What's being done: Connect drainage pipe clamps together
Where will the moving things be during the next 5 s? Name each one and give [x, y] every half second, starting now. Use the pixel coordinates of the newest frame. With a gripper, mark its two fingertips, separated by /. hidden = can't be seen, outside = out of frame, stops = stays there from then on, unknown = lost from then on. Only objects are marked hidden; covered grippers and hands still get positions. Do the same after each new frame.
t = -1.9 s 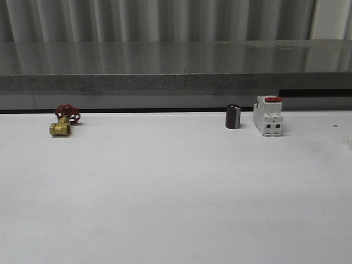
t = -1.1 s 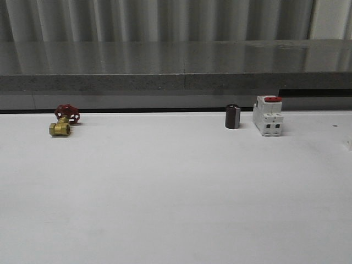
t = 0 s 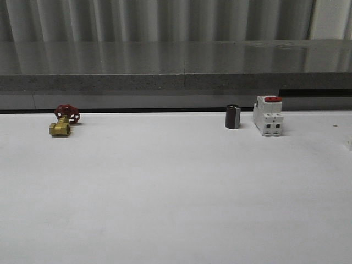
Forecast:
white half-ring pipe clamp: hidden hidden hidden hidden hidden [46, 123] [121, 144] [131, 153] [140, 168] stops
robot's left gripper: outside outside outside outside outside [21, 122]/[32, 123] [105, 145]/[116, 145] [116, 164]/[126, 163] [108, 164]/[132, 162] [115, 100]/[134, 100] [62, 34]/[62, 34]

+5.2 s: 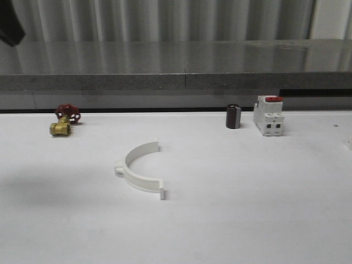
white half-ring pipe clamp: [351, 144] [351, 144] [351, 144] [351, 144] [351, 144] [351, 144] [351, 144] [351, 144] [350, 138] [319, 134] [248, 143]
robot's left gripper: [10, 43]/[10, 43] outside outside outside stops
robot's right gripper: outside outside outside outside outside outside outside outside outside outside [259, 152]/[276, 155]

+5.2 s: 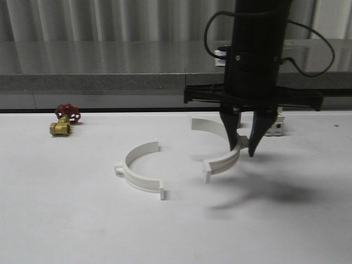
white half-ring pipe clamp: [219, 147] [191, 158] [187, 164] [183, 169] stops
robot's right gripper: [236, 152]/[252, 154] [207, 160]/[221, 161] [202, 166]/[215, 167] [194, 171]/[212, 173] [188, 144]/[220, 144] [257, 100]/[257, 100] outside outside outside outside outside

